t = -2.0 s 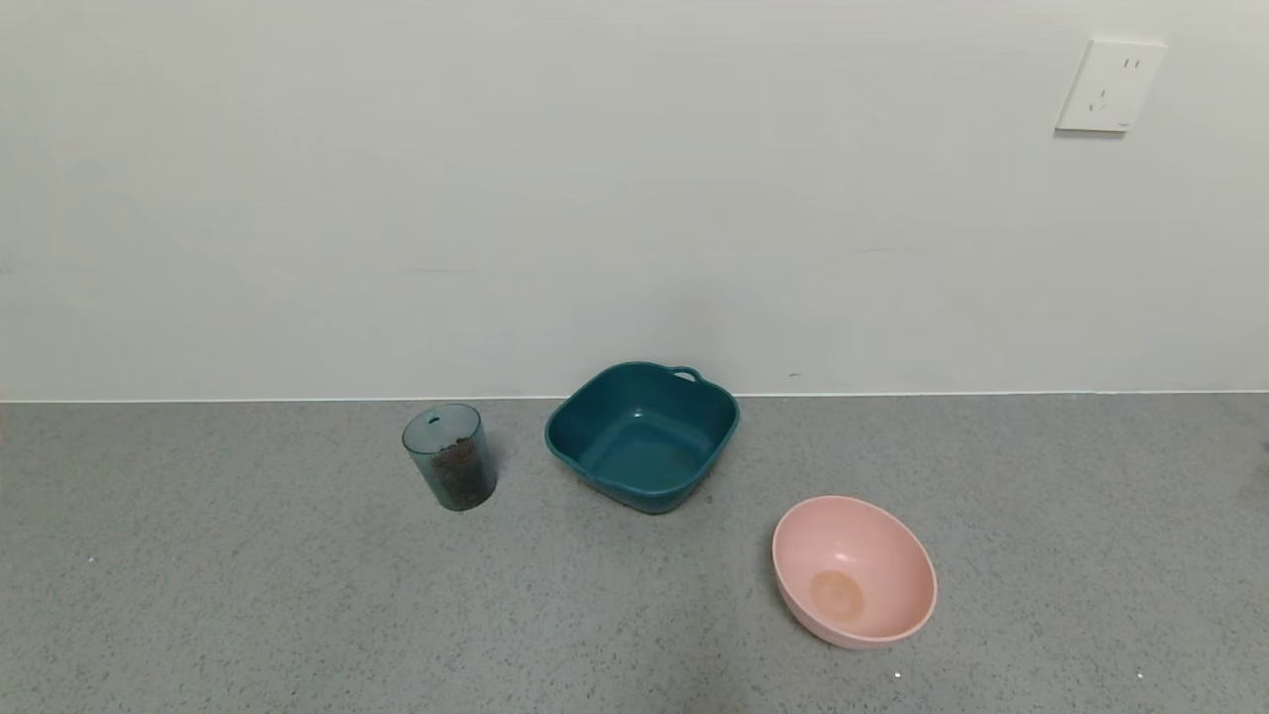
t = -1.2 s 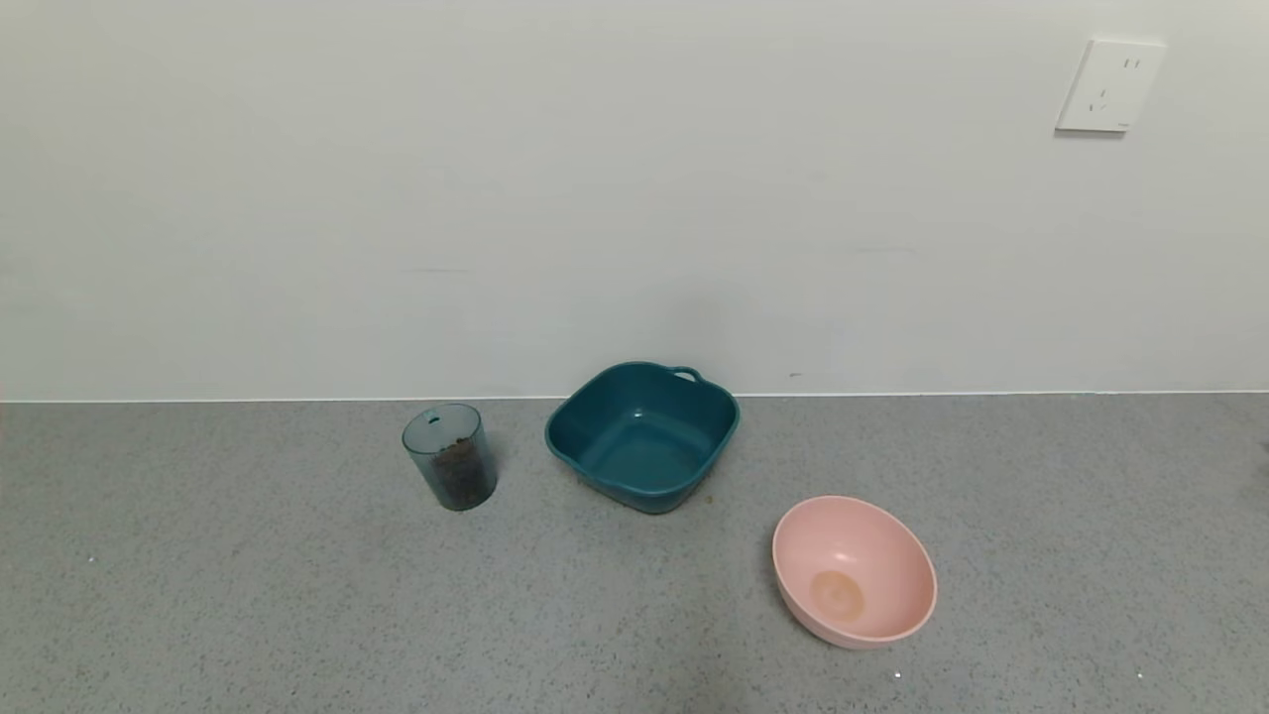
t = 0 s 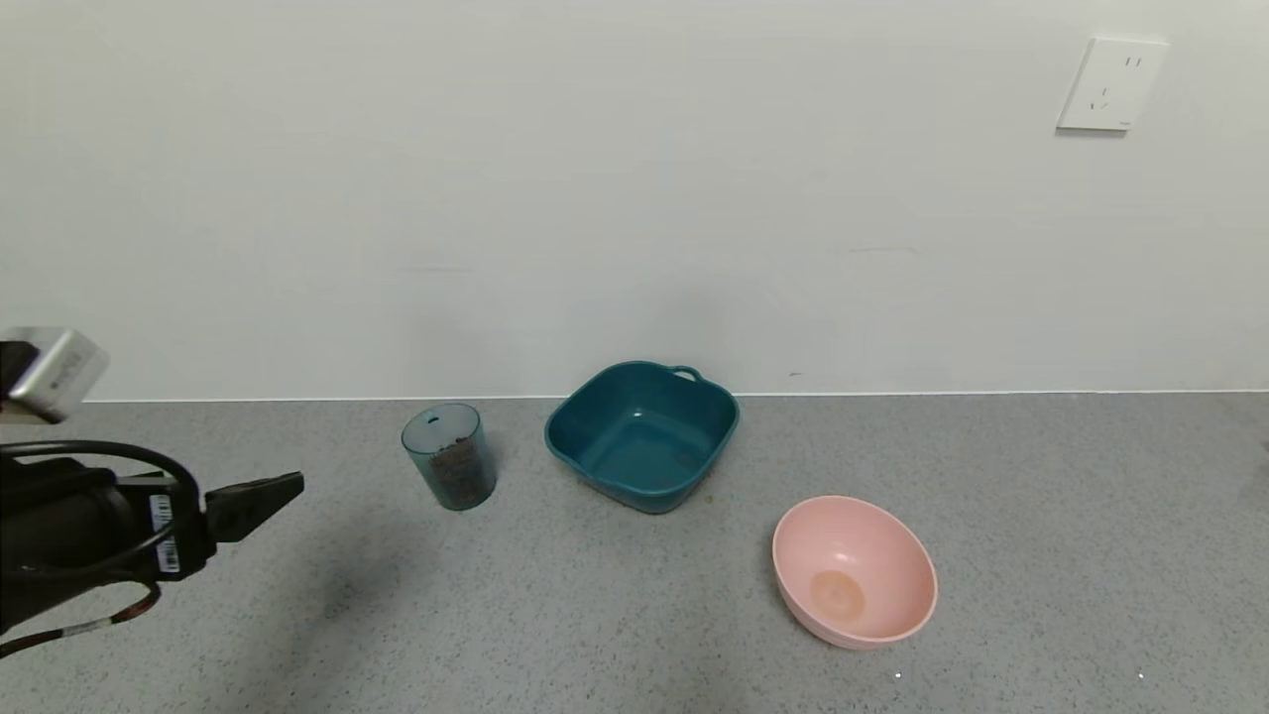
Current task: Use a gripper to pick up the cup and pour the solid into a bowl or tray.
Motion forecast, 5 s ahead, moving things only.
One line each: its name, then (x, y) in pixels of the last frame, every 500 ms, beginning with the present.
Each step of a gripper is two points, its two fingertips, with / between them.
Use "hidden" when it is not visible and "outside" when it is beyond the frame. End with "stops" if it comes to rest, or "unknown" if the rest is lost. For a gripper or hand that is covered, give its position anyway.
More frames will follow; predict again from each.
robot's left gripper: (151, 479)/(288, 476) (265, 512)/(375, 511) (352, 519)/(449, 512) (392, 506)/(480, 497) (406, 500)/(490, 490) (411, 482)/(492, 472) (409, 471)/(488, 460) (417, 460)/(495, 450) (421, 453)/(498, 443) stops

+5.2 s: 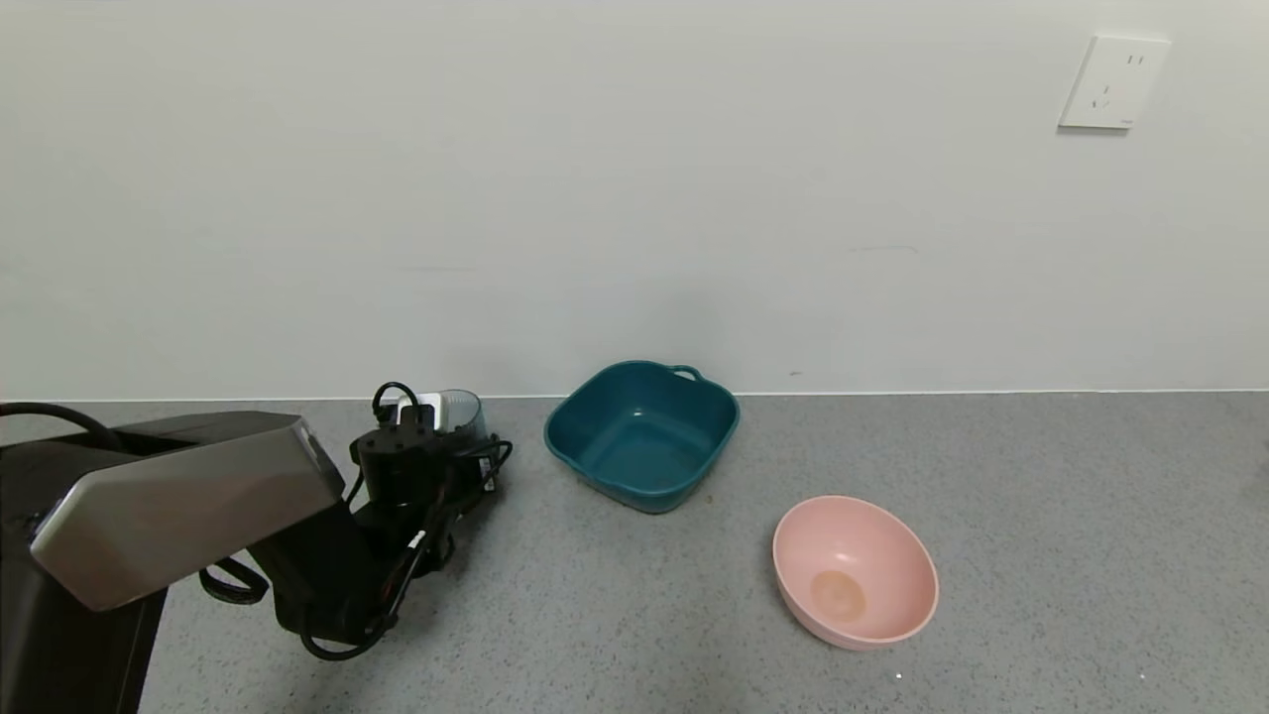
translucent teal cup: (454, 440) (448, 395) (471, 354) (501, 337) (527, 329) (537, 331) (545, 339) (554, 348) (562, 357) (565, 362) (570, 369)
robot's left gripper: (425, 445)/(486, 438) (413, 405)/(478, 404) (426, 337)/(494, 350) (461, 326)/(524, 356) (483, 315)/(540, 355) (500, 306)/(547, 355) (518, 312)/(554, 367) (529, 324)/(555, 381) (542, 326)/(555, 386) (548, 326)/(556, 387) (554, 328)/(554, 389)

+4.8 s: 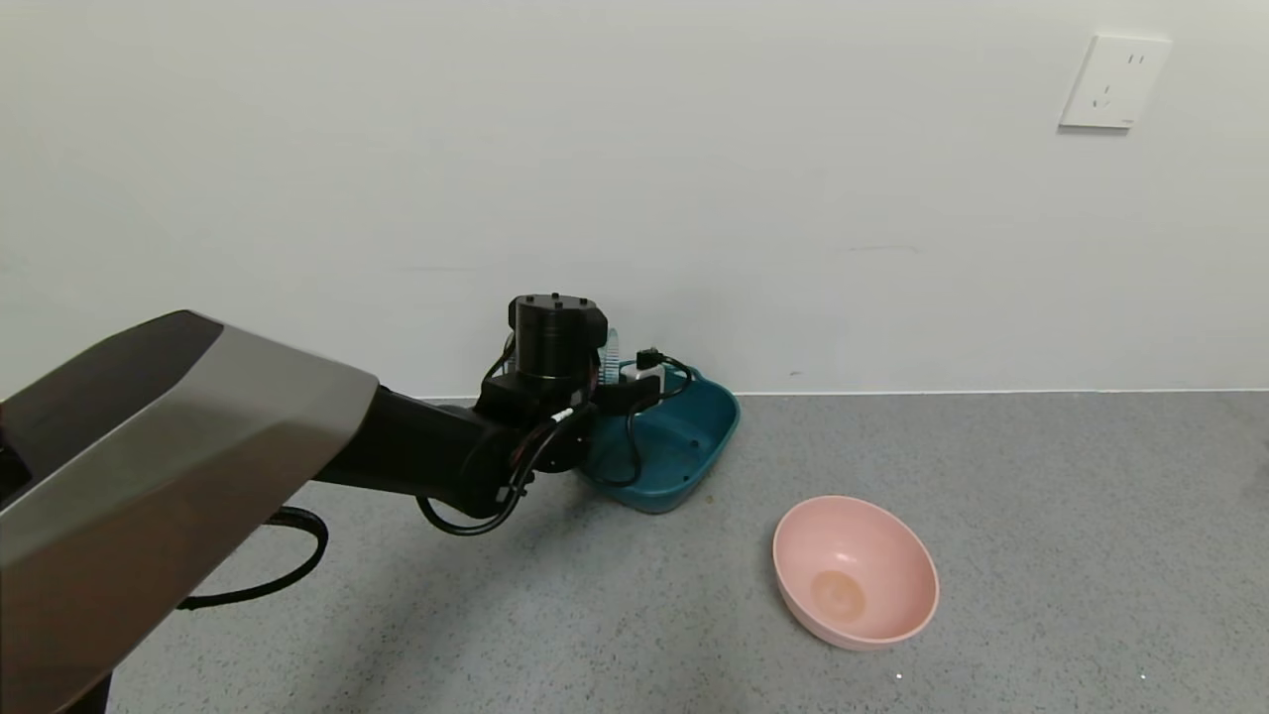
translucent teal cup: (567, 365) (574, 376) (581, 387) (578, 387) (575, 389) (572, 386) (563, 371) (544, 354) (518, 345) (468, 341) (427, 349)
robot's left gripper: (552, 324)/(555, 385) (560, 337)/(558, 399) (568, 343)/(564, 405) (566, 344)/(562, 405) (563, 346)/(559, 407) (560, 345)/(557, 406) (549, 326)/(556, 387) (522, 327)/(553, 382) (478, 331)/(535, 373) (417, 334)/(492, 353) (393, 353)/(467, 358)

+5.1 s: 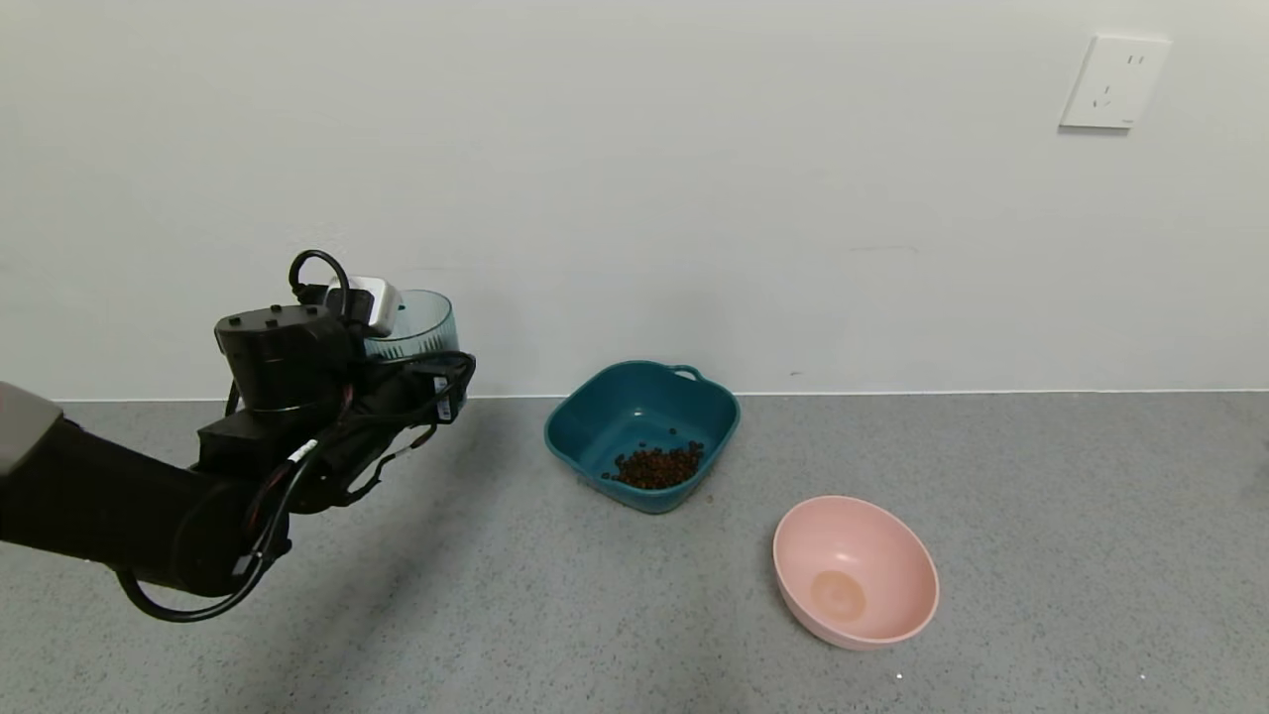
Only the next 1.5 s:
translucent teal cup: (416, 351) (425, 374) (436, 401) (444, 422)
robot's left gripper: (388, 356)/(461, 359) (393, 376)/(462, 375) (411, 409)/(474, 407) (420, 427)/(479, 424)

